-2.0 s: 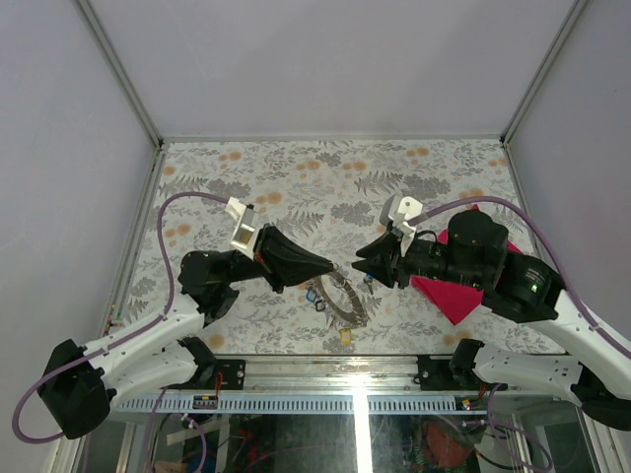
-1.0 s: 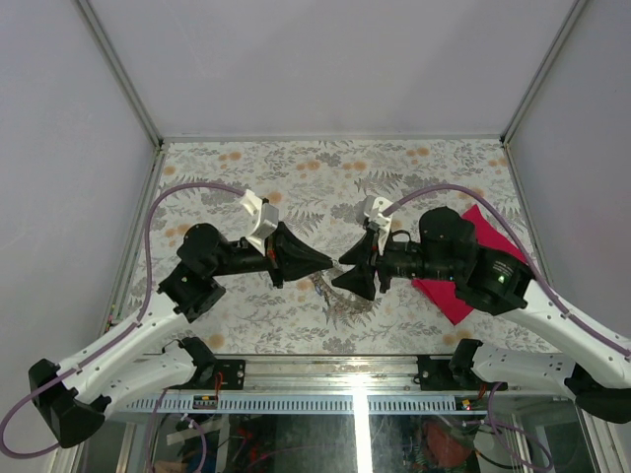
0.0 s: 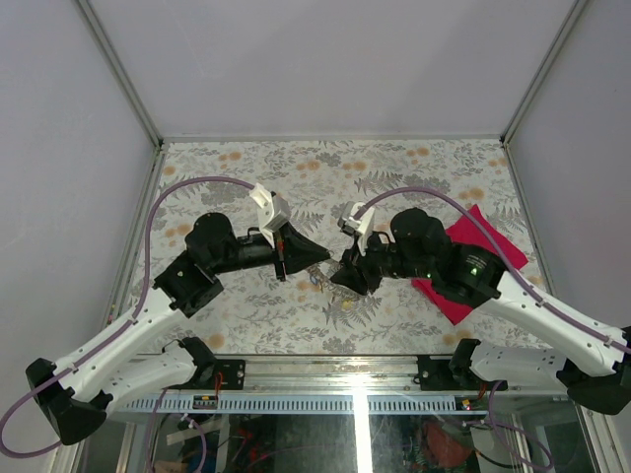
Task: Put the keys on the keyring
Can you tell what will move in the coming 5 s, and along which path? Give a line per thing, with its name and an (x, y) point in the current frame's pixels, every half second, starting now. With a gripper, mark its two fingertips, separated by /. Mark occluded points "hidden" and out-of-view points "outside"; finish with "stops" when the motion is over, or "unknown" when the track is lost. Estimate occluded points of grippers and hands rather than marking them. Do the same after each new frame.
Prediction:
large metal keyring with tagged keys: (334, 281) (337, 276) (335, 263) (333, 250) (330, 245) (325, 243) (323, 229) (320, 216) (317, 216) stops
robot's left gripper: (330, 252)/(330, 253) (323, 240)/(327, 252) (302, 212)/(317, 232) (315, 223)/(335, 244) (305, 215)/(323, 230) (309, 236)/(318, 251) (307, 220)/(312, 231) (322, 233)/(324, 244) (318, 231)/(321, 245) stops
robot's right gripper: (331, 278)/(337, 266) (340, 271)/(341, 271) (350, 245)/(350, 245) (348, 242)/(349, 241) (341, 244)/(341, 244) (340, 249)/(341, 249) (342, 238)/(342, 238) (341, 231)/(341, 231) stops

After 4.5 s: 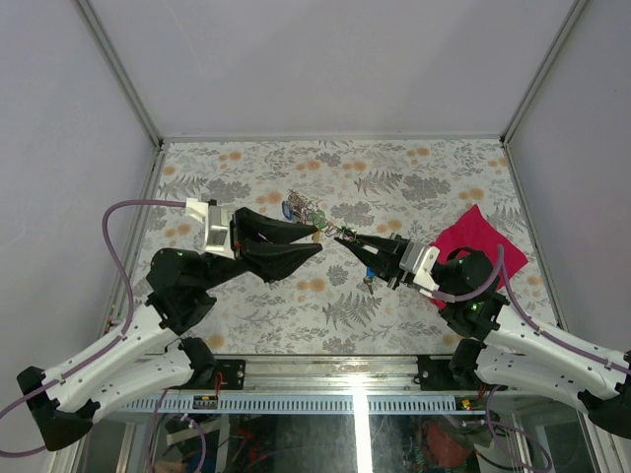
large metal keyring with tagged keys: (315, 217) (314, 219) (313, 221) (313, 223) (313, 224) (314, 225) (315, 226) (317, 227) (319, 228) stops
robot's left gripper: (319, 228)/(322, 242) (319, 226)/(322, 240) (322, 228)/(324, 237) (322, 229)/(323, 230) (322, 230)/(322, 230) (329, 236)/(329, 236) (334, 241)/(334, 241) (334, 241)/(334, 241) (335, 246)/(335, 246) (340, 249)/(340, 249) (341, 248)/(341, 249)

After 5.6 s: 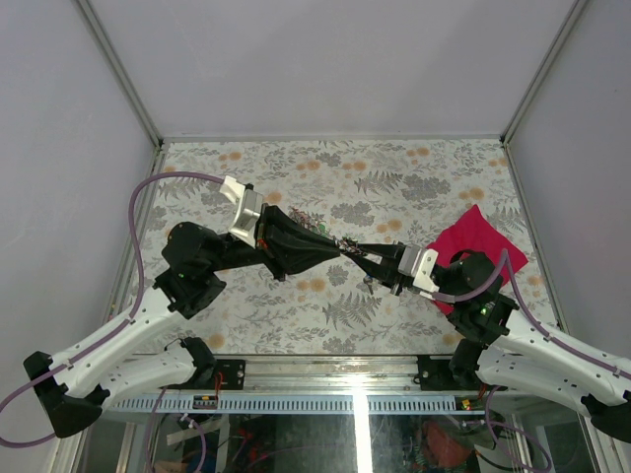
large metal keyring with tagged keys: (321, 231) (321, 231) (324, 239) (330, 257) (332, 271) (327, 278) (331, 284) (339, 291) (341, 290) (341, 292) (346, 287)
robot's left gripper: (341, 247)/(341, 251) (337, 249)/(337, 249) (331, 246)/(331, 246) (332, 250)/(333, 250) (333, 250)/(333, 250) (335, 259)/(335, 259) (330, 263)/(330, 264) (331, 265)/(331, 265) (332, 265)/(332, 265) (330, 259)/(330, 263) (327, 248)/(329, 259)
robot's right gripper: (339, 246)/(340, 242) (339, 246)/(340, 242) (340, 247)/(341, 243) (349, 258)/(354, 243) (361, 269)/(365, 252) (349, 259)/(353, 244) (347, 255)/(347, 236) (343, 265)/(340, 246) (334, 265)/(332, 255) (333, 263)/(333, 263) (347, 245)/(347, 245)

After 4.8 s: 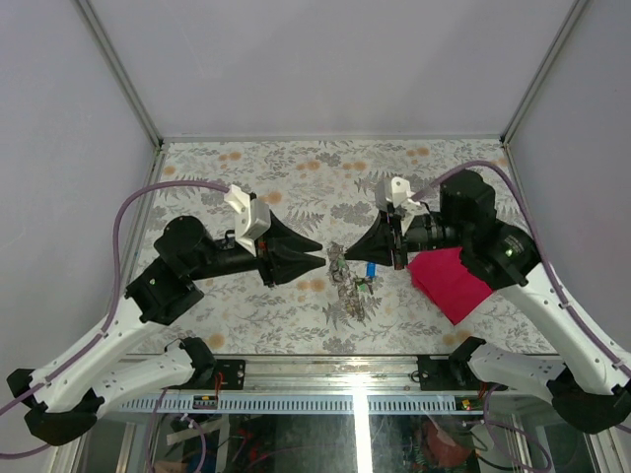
large metal keyring with tagged keys: (347, 282) (344, 297) (345, 303) (348, 304) (347, 297) (346, 290) (344, 287) (337, 282) (326, 277) (328, 274) (333, 272)
robot's left gripper: (325, 248)/(327, 259) (330, 248)/(332, 260) (334, 258)/(336, 268) (341, 266)/(341, 272) (341, 270)/(341, 272) (340, 269)/(340, 269) (334, 263)/(334, 263) (331, 263)/(331, 263) (322, 250)/(322, 250) stops
robot's right gripper: (345, 254)/(345, 254) (347, 262)/(347, 262) (347, 265)/(347, 265) (343, 269)/(343, 269) (341, 270)/(341, 270) (340, 270)/(341, 261) (363, 225)/(377, 204) (383, 222)/(401, 214) (377, 265)/(392, 264) (373, 278)/(383, 281) (373, 279)/(381, 284)

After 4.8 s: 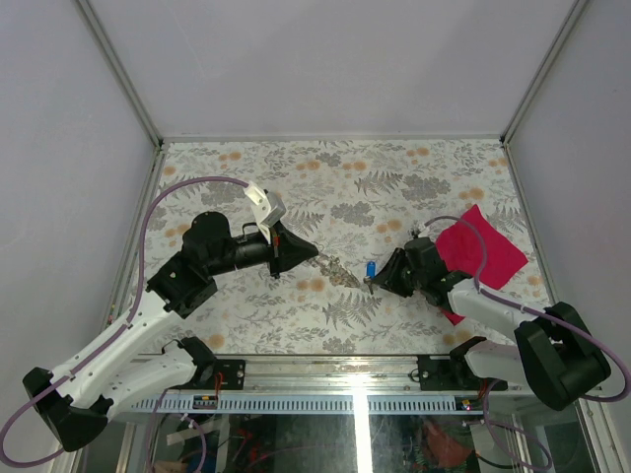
large metal keyring with tagged keys: (333, 271) (332, 274) (328, 272) (334, 272) (326, 277) (325, 277) (325, 277) (329, 273) (335, 276) (335, 282) (334, 286)
key with blue tag: (370, 276) (370, 276) (370, 276) (369, 275) (369, 271) (371, 263) (372, 255) (376, 244) (370, 239) (366, 241) (360, 245)
robot's right gripper: (374, 280)/(382, 284) (375, 283)/(382, 289) (372, 279)/(377, 287) (374, 276)/(377, 282) (374, 275)/(375, 277) (374, 275)/(374, 275) (380, 251)/(380, 251) (381, 239)/(381, 239) (377, 226)/(377, 226) (371, 231)/(371, 231) (366, 239)/(366, 239)

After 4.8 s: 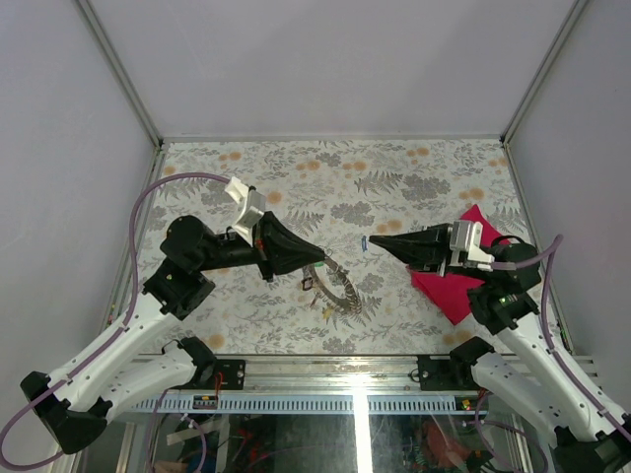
key with blue tag: (365, 242) (353, 249) (342, 255) (339, 258) (337, 258) (338, 257) (339, 257) (339, 257) (338, 262) stops
robot's right gripper: (370, 236)/(370, 236) (354, 250)/(354, 250) (346, 251)/(346, 251) (344, 250)/(344, 250) (341, 247)/(341, 247) (338, 245)/(338, 245) (337, 243)/(337, 243) (332, 244)/(332, 244) (335, 245)/(336, 236) (344, 245)/(346, 232) (335, 260)/(335, 247)

